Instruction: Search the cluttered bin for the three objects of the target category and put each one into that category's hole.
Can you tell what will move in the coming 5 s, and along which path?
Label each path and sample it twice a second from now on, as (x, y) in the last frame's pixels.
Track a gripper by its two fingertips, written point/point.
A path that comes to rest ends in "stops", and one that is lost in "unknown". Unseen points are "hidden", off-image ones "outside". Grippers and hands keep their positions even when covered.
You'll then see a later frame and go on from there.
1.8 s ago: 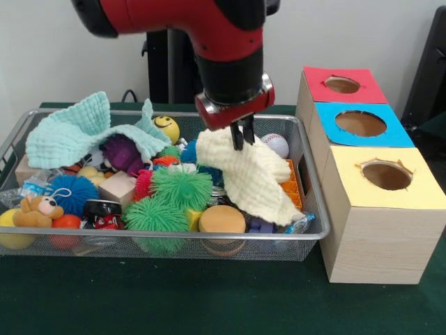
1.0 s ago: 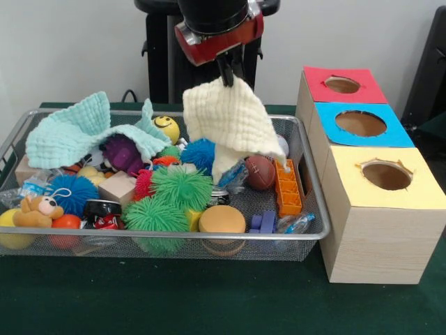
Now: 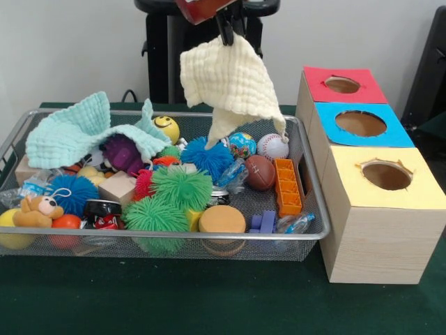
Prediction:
cream cloth: (231, 86) (231, 86) (231, 127) (239, 165) (250, 184) (247, 204) stops
gripper: (232, 44)/(232, 44) (231, 45)/(231, 45) (235, 90)/(235, 90) (244, 127)/(244, 127) (260, 137)/(247, 144) (271, 135)/(247, 148) (248, 123)/(224, 135) (205, 109)/(180, 119) (147, 109)/(121, 119) (97, 105)/(71, 115) (52, 114)/(25, 124)

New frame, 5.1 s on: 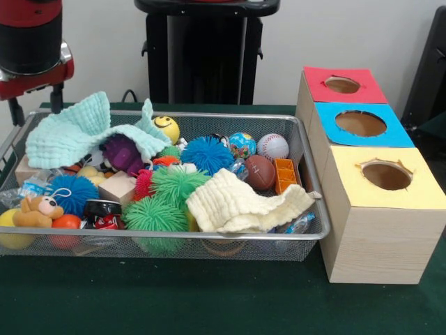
gripper: (50, 116)/(22, 126) (56, 134)/(31, 146) (71, 144)/(48, 157) (71, 146)/(49, 158) (71, 146)/(49, 158) (79, 149)/(59, 161) (82, 149)/(62, 162) (83, 149)/(63, 162) (75, 156)/(75, 156) stops

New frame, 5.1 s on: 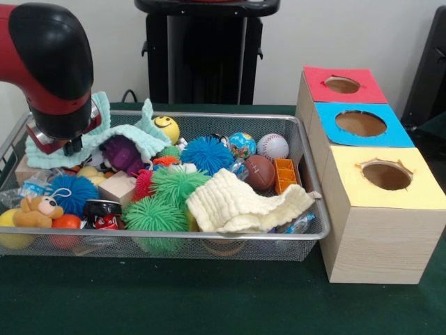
mint green cloth: (94, 133) (94, 133) (94, 133) (93, 133) (92, 133) (92, 133) (95, 134) (97, 135) (97, 130) (103, 122) (138, 140)
gripper: (73, 155)/(73, 155) (73, 154)/(73, 154) (74, 154)/(74, 154) (84, 147)/(64, 160) (80, 146)/(60, 159) (79, 147)/(59, 159) (69, 154)/(69, 154) (72, 157)/(72, 157) (75, 139)/(75, 139) (113, 97)/(113, 97) (159, 99)/(159, 99)

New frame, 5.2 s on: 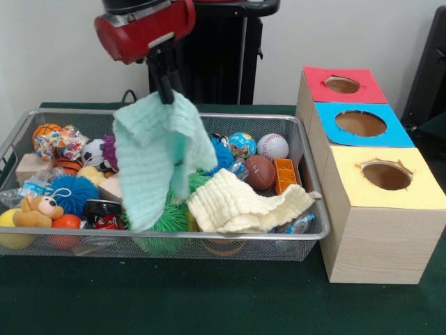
mint green cloth: (160, 154) (176, 176) (191, 218) stops
gripper: (177, 103)/(177, 103) (203, 103)/(187, 112) (217, 94)/(194, 110) (180, 91)/(159, 105) (117, 90)/(93, 102) (49, 91)/(21, 101) (21, 107)/outside (38, 116)/(13, 128) (45, 120)/(21, 133) (57, 127)/(33, 140) (67, 134)/(45, 147)

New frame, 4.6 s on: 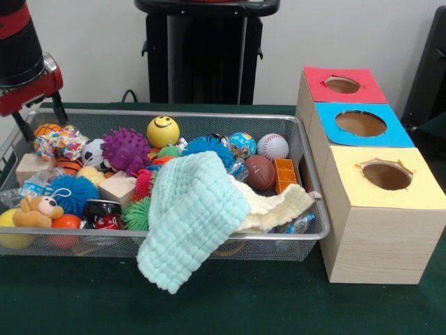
crumpled multicoloured wrapper: (61, 144) (61, 144) (61, 144) (61, 144) (61, 144) (60, 143) (54, 140) (50, 140) (50, 141) (47, 146) (71, 141)
gripper: (59, 129)/(36, 142) (69, 136)/(47, 149) (77, 141)/(57, 155) (87, 144)/(69, 158) (83, 143)/(65, 156) (68, 137)/(49, 150) (61, 132)/(44, 144) (50, 138)/(50, 138) (51, 139)/(51, 139) (43, 144)/(43, 144) (67, 139)/(67, 139)

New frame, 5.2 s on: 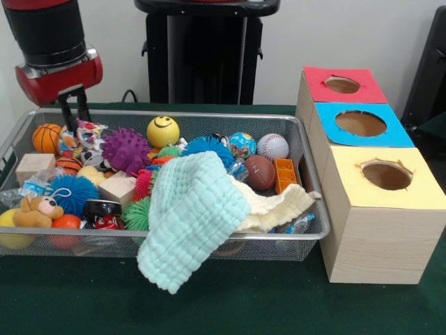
crumpled multicoloured wrapper: (83, 138) (119, 130) (193, 122) (301, 114) (368, 118) (372, 142) (364, 166) (367, 174) (379, 174) (388, 173) (398, 167)
gripper: (79, 136)/(79, 136) (114, 128)/(114, 128) (185, 118)/(185, 118) (300, 107)/(300, 107) (370, 108)/(369, 108) (369, 133)/(369, 133) (362, 159)/(362, 159) (365, 170)/(364, 170) (378, 168)/(378, 169) (384, 168)/(384, 169) (398, 160)/(398, 160)

